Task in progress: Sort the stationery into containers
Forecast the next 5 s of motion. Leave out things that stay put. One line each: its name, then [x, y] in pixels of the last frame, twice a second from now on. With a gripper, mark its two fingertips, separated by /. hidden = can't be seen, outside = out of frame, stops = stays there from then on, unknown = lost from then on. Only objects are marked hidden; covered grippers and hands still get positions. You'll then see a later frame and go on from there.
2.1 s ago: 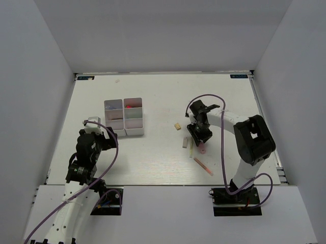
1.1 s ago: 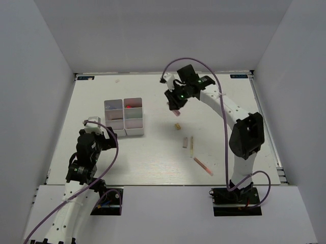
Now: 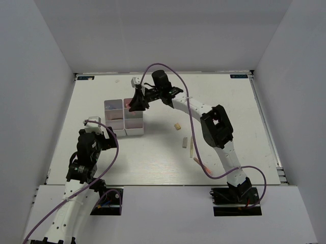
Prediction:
small tan eraser: [177, 126] [177, 126] [177, 126] [177, 126] [177, 126] [177, 126] hidden hidden [164, 139] hidden hidden
robot's left gripper: [97, 135]/[115, 134] [97, 135]/[115, 134] [105, 134]/[111, 134] [148, 132]/[160, 138] [173, 123]/[184, 121] [166, 128]/[176, 125] [173, 129]/[183, 125] [175, 129]/[179, 127] [161, 139]/[164, 139] [141, 130]/[145, 129] [114, 133]/[117, 131]
robot's right gripper: [129, 110]/[128, 106] [129, 109]/[128, 105] [132, 107]/[132, 107] [189, 109]/[189, 108] [216, 134]/[217, 134] [217, 133]/[219, 133] [218, 132]/[220, 132] stops

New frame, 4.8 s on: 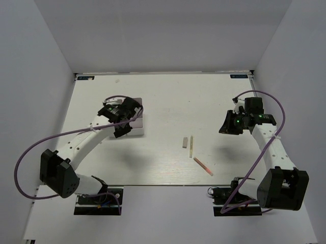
grey-white rectangular eraser: [185, 142] [185, 142] [185, 142] [185, 142] [185, 142] [185, 142] [185, 142] [185, 142] [186, 142] [162, 134] [126, 123]
robot's left gripper: [119, 134]/[123, 132] [113, 133]/[116, 131] [113, 130]/[116, 129] [112, 128]/[115, 126] [110, 128]/[117, 125] [119, 135]/[133, 133] [97, 144]/[114, 140] [94, 144]/[110, 139] [93, 144]/[110, 139] [92, 144]/[109, 138] [84, 144]/[101, 137]
robot's right gripper: [220, 131]/[222, 132] [220, 131]/[222, 132] [220, 131]/[222, 132] [221, 131]/[223, 131] [221, 131]/[223, 131] [209, 135]/[210, 135] [181, 136]/[187, 135] [182, 143]/[190, 141] [185, 143]/[188, 143] [162, 127]/[163, 126] [124, 124]/[123, 122]

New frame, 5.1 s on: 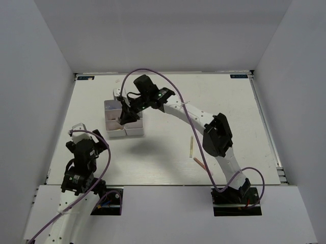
grey-white rectangular eraser: [120, 121] [114, 121] [117, 124] [120, 127] stops
yellow pen: [192, 146] [192, 146] [192, 146] [192, 146] [192, 146] [192, 146] [192, 146] [192, 146] [190, 146] [182, 149] [176, 152]
robot's left gripper: [84, 144]/[101, 137] [84, 144]/[101, 137] [84, 144]/[101, 137] [85, 144]/[101, 137] [118, 142]/[125, 142] [173, 140]/[173, 140] [185, 138]/[197, 141] [187, 140]/[195, 142] [188, 139]/[193, 140] [181, 142]/[183, 142] [176, 144]/[177, 145]
robot's right gripper: [120, 123]/[120, 121] [114, 123]/[113, 120] [117, 126]/[117, 123] [116, 123]/[116, 122] [142, 104]/[142, 104] [207, 136]/[208, 136] [220, 130]/[229, 130] [223, 126]/[231, 128] [224, 125]/[232, 128] stops

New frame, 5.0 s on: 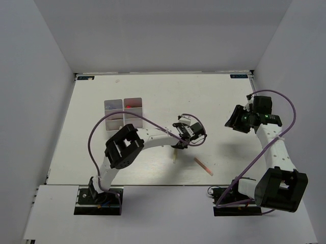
yellow pen: [176, 152] [153, 139] [140, 126] [139, 120] [139, 117] [138, 124] stops
orange-pink pen: [203, 166] [203, 166] [203, 166] [203, 166] [203, 166] [203, 166] [203, 166] [203, 166] [203, 166] [204, 163] [171, 138]
robot's left gripper: [175, 145]/[177, 145] [154, 131]/[155, 132] [142, 118]/[143, 118] [143, 113]/[144, 113] [142, 109]/[143, 110] [139, 114]/[143, 118] [134, 102]/[139, 104] [107, 147]/[124, 147] [104, 145]/[121, 144] stops
robot's right gripper: [226, 125]/[233, 128] [225, 125]/[232, 129] [224, 125]/[232, 128] [224, 126]/[232, 129] [224, 125]/[232, 128] [222, 124]/[232, 128] [213, 133]/[215, 133] [196, 162]/[200, 155] [199, 164]/[202, 157] [200, 162]/[200, 161] [166, 134]/[167, 134]

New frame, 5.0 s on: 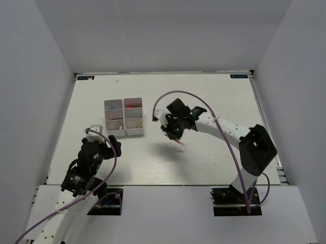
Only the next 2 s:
orange-pink pen: [175, 139] [138, 120] [130, 119] [132, 120] [133, 125]
robot's right gripper: [171, 138]/[171, 138] [133, 117]/[133, 117] [126, 116]/[126, 115] [128, 115]/[128, 114] [129, 120]/[128, 111]

